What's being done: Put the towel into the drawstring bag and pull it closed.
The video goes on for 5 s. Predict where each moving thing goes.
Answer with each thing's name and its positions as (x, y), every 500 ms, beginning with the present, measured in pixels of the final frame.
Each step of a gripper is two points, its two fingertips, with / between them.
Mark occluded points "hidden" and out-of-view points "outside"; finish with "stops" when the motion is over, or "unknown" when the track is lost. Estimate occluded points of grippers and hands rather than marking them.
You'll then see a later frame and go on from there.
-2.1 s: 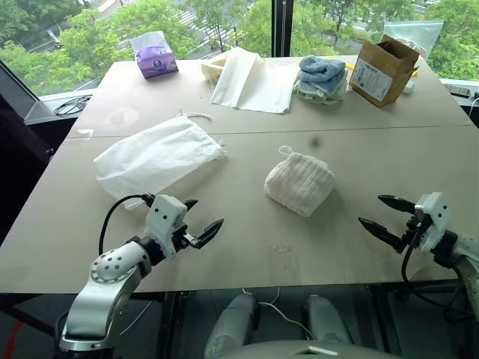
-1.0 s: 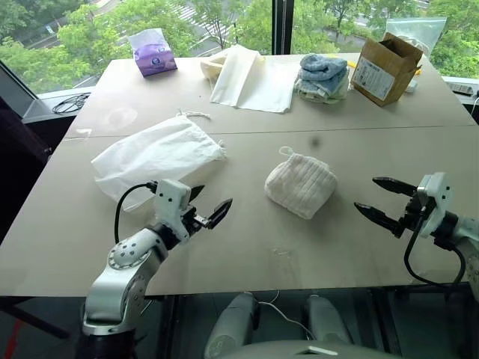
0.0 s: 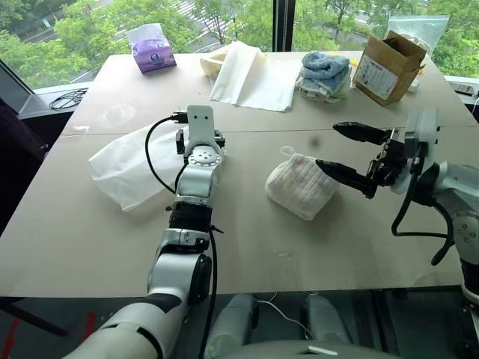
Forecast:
white drawstring bag: (157, 157) (152, 157) (147, 154) (164, 138) (200, 130) (208, 126) (204, 126) (204, 127) (208, 131) (221, 134) (239, 135)
cream knitted towel: (300, 183) (300, 183) (300, 183) (300, 183) (300, 183) (299, 183) (295, 184) (290, 188) (286, 191) (280, 187) (272, 171)
left gripper: (184, 131)/(217, 132) (195, 127)/(214, 128) (199, 129)/(204, 130) (204, 124)/(209, 125) (208, 114)/(212, 116) (198, 102)/(201, 104) (191, 105)/(194, 107) (192, 108)/(195, 110) (198, 111)/(201, 113) (215, 115)/(218, 118) (238, 120)/(240, 123)
right gripper: (332, 126)/(315, 161) (334, 126)/(316, 161) (335, 126)/(317, 160) (336, 130)/(317, 163) (338, 154)/(319, 179) (340, 176)/(319, 187) (328, 156)/(305, 169) (305, 175)/(290, 194) (296, 190)/(291, 194) (291, 188)/(287, 191) (285, 175)/(281, 178)

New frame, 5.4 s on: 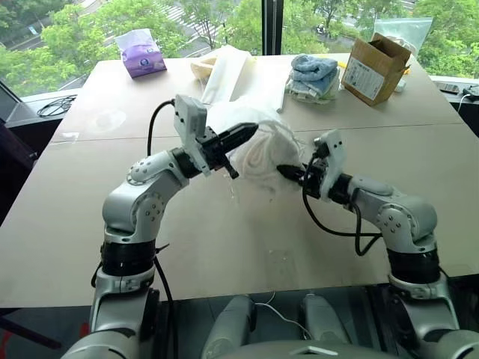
white drawstring bag: (253, 135) (251, 130) (260, 147) (260, 147) (258, 150) (254, 156) (253, 155) (251, 155) (250, 153) (250, 147) (257, 137)
cream knitted towel: (266, 158) (263, 137) (264, 151) (264, 151) (264, 151) hidden hidden hidden hidden hidden hidden
left gripper: (256, 123)/(258, 126) (278, 148)/(279, 152) (268, 124)/(270, 126) (266, 118)/(269, 121) (260, 119)/(268, 124) (239, 152)/(253, 163) (227, 202)/(236, 212) (241, 202)/(244, 207) (233, 195)/(235, 199) (190, 178)/(194, 180) (156, 168)/(159, 170)
right gripper: (280, 165)/(276, 168) (278, 146)/(273, 150) (308, 161)/(291, 170) (323, 165)/(307, 179) (315, 155)/(305, 164) (313, 155)/(310, 158) (312, 154)/(309, 157) (311, 152)/(308, 155) (313, 152)/(310, 155) (328, 146)/(325, 149) (356, 145)/(353, 148)

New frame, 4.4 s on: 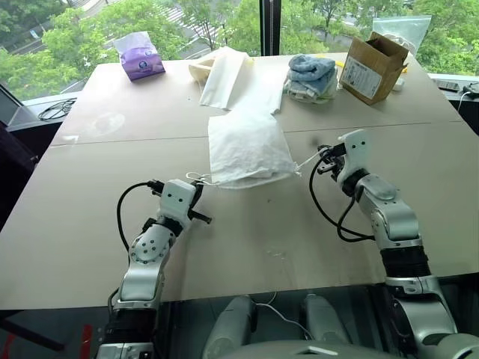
white drawstring bag: (249, 150) (252, 135) (275, 141) (298, 148) (302, 149) (301, 153) (301, 153) (301, 153) (303, 153) (303, 152) (298, 147)
left gripper: (200, 181)/(204, 182) (150, 168)/(154, 170) (176, 167)/(180, 169) (202, 166)/(206, 168) (223, 152)/(227, 154) (234, 148)/(238, 153) (263, 173)/(271, 186) (281, 194)/(293, 215) (289, 198)/(295, 207) (275, 188)/(278, 191) (193, 140)/(197, 141)
right gripper: (321, 147)/(318, 150) (356, 144)/(353, 147) (355, 146)/(352, 149) (354, 148)/(351, 151) (320, 174)/(318, 177) (297, 189)/(294, 192) (309, 187)/(306, 190) (318, 186)/(317, 188) (319, 186)/(318, 188) (333, 183)/(331, 185) (390, 168)/(387, 171)

